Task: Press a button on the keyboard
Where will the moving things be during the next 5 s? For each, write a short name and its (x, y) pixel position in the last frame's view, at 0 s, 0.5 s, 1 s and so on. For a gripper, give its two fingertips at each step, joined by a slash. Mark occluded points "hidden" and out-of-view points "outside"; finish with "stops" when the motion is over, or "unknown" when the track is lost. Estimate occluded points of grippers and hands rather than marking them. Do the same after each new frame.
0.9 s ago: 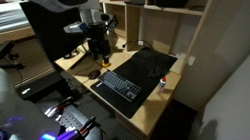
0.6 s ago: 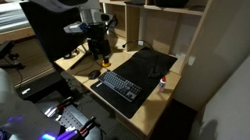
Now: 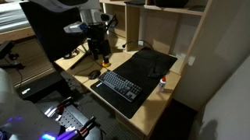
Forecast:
gripper: (108, 62)/(98, 60) (107, 60)/(98, 58) (105, 50)/(101, 49) (100, 45)/(100, 45) (93, 40)/(93, 40) (98, 61)/(98, 60) (100, 68)/(100, 68) (110, 81)/(110, 81) (112, 82)/(112, 82) (120, 85)/(120, 85) (120, 87)/(120, 86)

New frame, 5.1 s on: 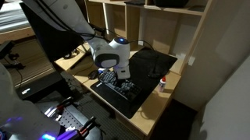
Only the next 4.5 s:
gripper: (120, 87)/(120, 87) (125, 90)/(125, 90) (125, 89)/(125, 89) (125, 88)/(125, 88) (125, 89)/(125, 89) (126, 89)/(126, 89) (126, 89)/(126, 89) (127, 90)/(128, 90) (127, 90)/(128, 90) (128, 88)/(128, 88)

